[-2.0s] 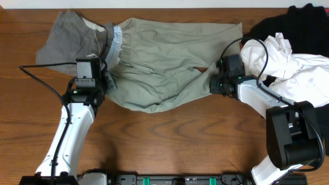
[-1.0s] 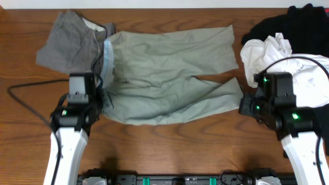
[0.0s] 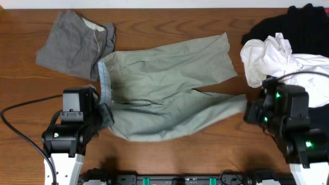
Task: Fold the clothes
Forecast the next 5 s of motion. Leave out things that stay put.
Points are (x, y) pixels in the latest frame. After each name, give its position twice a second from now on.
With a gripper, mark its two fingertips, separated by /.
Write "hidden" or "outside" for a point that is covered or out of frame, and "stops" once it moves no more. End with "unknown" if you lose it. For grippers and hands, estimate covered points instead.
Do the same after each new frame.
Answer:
khaki shorts: (164, 90) (165, 80) (165, 70) (166, 66) (166, 65) (165, 65) (164, 65) (163, 65) (168, 69) (181, 72) (184, 73)
robot's left gripper: (105, 111)/(106, 111) (99, 65)/(99, 65) (96, 40)/(97, 40) (96, 34)/(104, 31) (89, 47)/(112, 39) (100, 68)/(123, 63) (103, 76)/(125, 71) (103, 77)/(125, 72) (107, 75)/(129, 71) (111, 79)/(132, 75) (112, 79)/(133, 75)
robot's right gripper: (248, 100)/(248, 100) (240, 54)/(240, 54) (235, 41)/(235, 41) (230, 34)/(237, 34) (218, 43)/(240, 45) (218, 59)/(240, 57) (223, 68)/(236, 67) (222, 73)/(233, 72) (234, 76)/(234, 76) (252, 73)/(252, 73) (245, 63)/(263, 65)

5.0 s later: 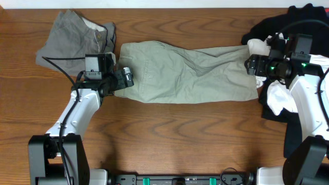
khaki shorts: (184, 73) (184, 73) (184, 73) (184, 73) (184, 73) (184, 74) (173, 73) (172, 79) (188, 81) (195, 82) (203, 83)
robot's left gripper: (112, 79)/(133, 75) (112, 80)/(133, 75) (111, 80)/(132, 75) (109, 69)/(131, 67) (116, 68)/(135, 67) (132, 71)/(133, 70) (116, 56)/(116, 56) (129, 59)/(130, 59) (169, 61)/(170, 62) (194, 69)/(194, 69) (204, 74)/(208, 76)
robot's right gripper: (245, 63)/(263, 65) (233, 62)/(233, 62) (231, 63)/(231, 63) (231, 66)/(231, 66) (231, 67)/(231, 67) (231, 68)/(231, 68) (222, 72)/(222, 72) (213, 73)/(213, 73) stops

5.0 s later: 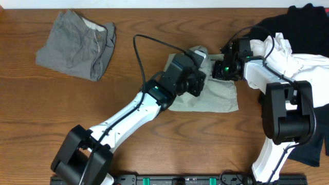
khaki shorts: (203, 83) (200, 88) (200, 88) (200, 88) (201, 87) (203, 80) (211, 69) (214, 67) (214, 67) (208, 67) (201, 66)
robot's left gripper: (204, 74)/(208, 76) (184, 62)/(205, 71) (147, 57)/(169, 60) (129, 56)/(152, 55) (128, 57)/(150, 56) (128, 57)/(150, 57) (128, 57)/(150, 57) (128, 58)/(150, 58) (132, 61)/(154, 63) (116, 62)/(138, 61) (110, 62)/(133, 60)
robot's right gripper: (213, 74)/(213, 74) (214, 74)/(214, 74) (218, 71)/(232, 74) (213, 83)/(233, 81) (224, 91)/(228, 90) (222, 62)/(222, 62) (222, 55)/(222, 55) (227, 59)/(248, 60) (231, 49)/(242, 49) (219, 62)/(219, 62) (198, 64)/(198, 64)

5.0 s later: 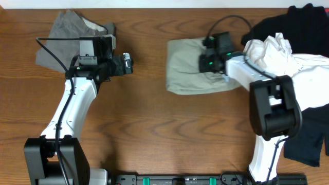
khaki shorts: (201, 66) (172, 72) (172, 71) (172, 71) (172, 71) (171, 71) (166, 68) (157, 63) (142, 55) (130, 35) (95, 21)
robot's left gripper: (110, 62)/(133, 60) (110, 63)/(133, 61) (129, 65)/(149, 69) (174, 75)/(193, 90) (180, 80)/(196, 96) (179, 82)/(193, 100) (185, 75)/(194, 89) (176, 75)/(176, 76) (153, 45)/(153, 46) (123, 28)/(124, 28) outside
robot's right gripper: (198, 64)/(198, 64) (170, 64)/(172, 63) (198, 35)/(219, 35) (232, 38)/(253, 45) (233, 42)/(254, 48) (233, 42)/(254, 48) (233, 43)/(254, 49) (233, 44)/(254, 50) (233, 44)/(254, 50) (231, 44)/(253, 50) (228, 45)/(250, 50)

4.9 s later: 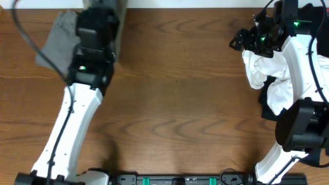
khaki shorts: (105, 21) (54, 24) (36, 28) (56, 33) (69, 37) (77, 41) stops
robot's left gripper: (90, 2)/(91, 2) outside (23, 5)/(24, 5) (50, 14)/(51, 14) (73, 7)/(95, 21) (60, 8)/(90, 13) (30, 6)/outside (59, 39)/(80, 33) (56, 20)/(80, 14) (76, 22)/(100, 19) (93, 27)/(114, 26)
robot's right gripper: (230, 44)/(251, 50) (222, 46)/(243, 51) (216, 51)/(238, 53) (216, 50)/(239, 53) (216, 50)/(239, 53) (216, 50)/(239, 53) (217, 50)/(239, 53) (212, 52)/(235, 54) stops

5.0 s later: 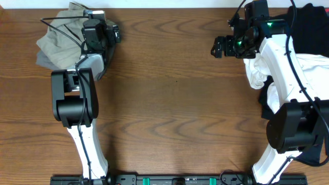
robot's left gripper: (93, 27)/(114, 26) (75, 8)/(102, 7) (62, 29)/(94, 24) (62, 30)/(94, 25) (62, 30)/(94, 25) (62, 30)/(94, 25) (62, 30)/(94, 25) (62, 30)/(94, 25) (62, 30)/(94, 25) (64, 38)/(95, 33) (72, 77)/(104, 74)
robot's right gripper: (212, 52)/(234, 53) (211, 46)/(233, 46) (215, 40)/(242, 33) (231, 50)/(264, 38) (252, 64)/(289, 56) (239, 98)/(269, 93) (234, 108)/(262, 103) stops

